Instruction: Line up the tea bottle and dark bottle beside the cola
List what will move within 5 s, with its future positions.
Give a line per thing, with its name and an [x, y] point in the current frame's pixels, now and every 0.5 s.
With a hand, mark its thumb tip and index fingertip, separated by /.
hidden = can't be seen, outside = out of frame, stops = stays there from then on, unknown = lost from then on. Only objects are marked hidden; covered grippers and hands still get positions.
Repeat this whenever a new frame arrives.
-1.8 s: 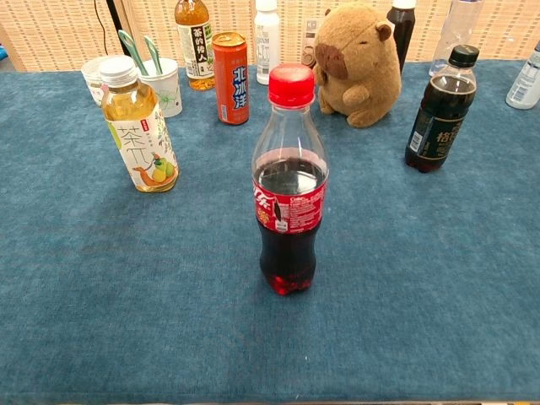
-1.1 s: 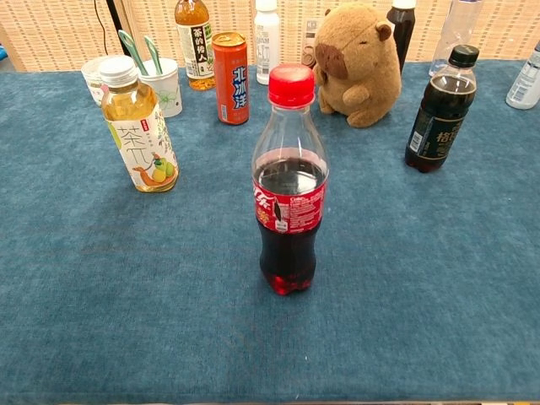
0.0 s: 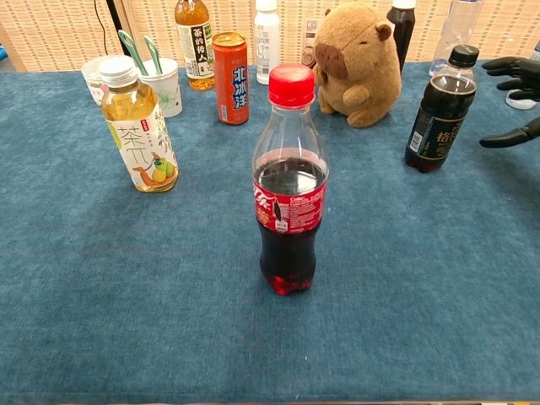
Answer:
dark bottle with black cap: [441, 113] [441, 113] [449, 110] [468, 111] [469, 154] [422, 196] [387, 214] [370, 216] [360, 221] stops
right robot hand: [481, 142]/[483, 65] [445, 140]/[450, 71] [445, 138]/[447, 73] [462, 144]/[458, 80] [466, 195]/[453, 116] [424, 235]/[403, 155] [391, 253]/[367, 174] [372, 254]/[350, 179] [366, 260]/[339, 186] [364, 270]/[325, 194] [373, 273]/[319, 151]

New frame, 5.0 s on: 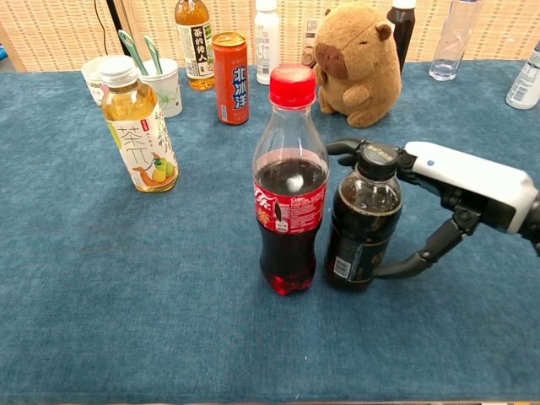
yellow tea bottle with white cap: [139, 127] [139, 127] [139, 127] [139, 127] [139, 127] [138, 121] [139, 116] [171, 173] [185, 196] [192, 206] [191, 207]
left robot hand: outside outside outside [75, 151]/[78, 61] [133, 149]/[136, 73] [150, 138]/[148, 86] [149, 132]/[158, 80] [177, 201]/[203, 136] [190, 227]/[221, 159] [195, 240]/[231, 164] [189, 245]/[226, 146]
right robot hand: [373, 273]/[319, 151] [533, 219]/[471, 94] outside outside outside outside outside outside outside outside outside

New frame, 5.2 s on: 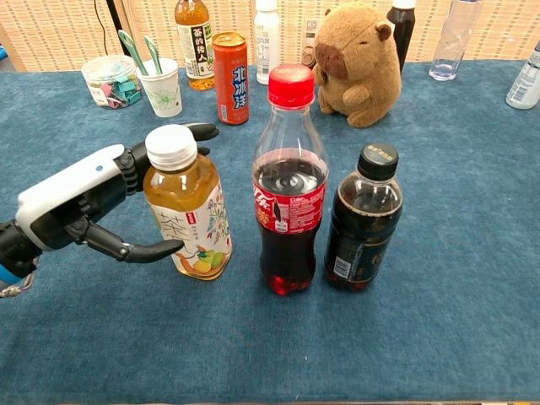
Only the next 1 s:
left robot hand: [183, 244]/[218, 131] [82, 156]/[106, 22] outside

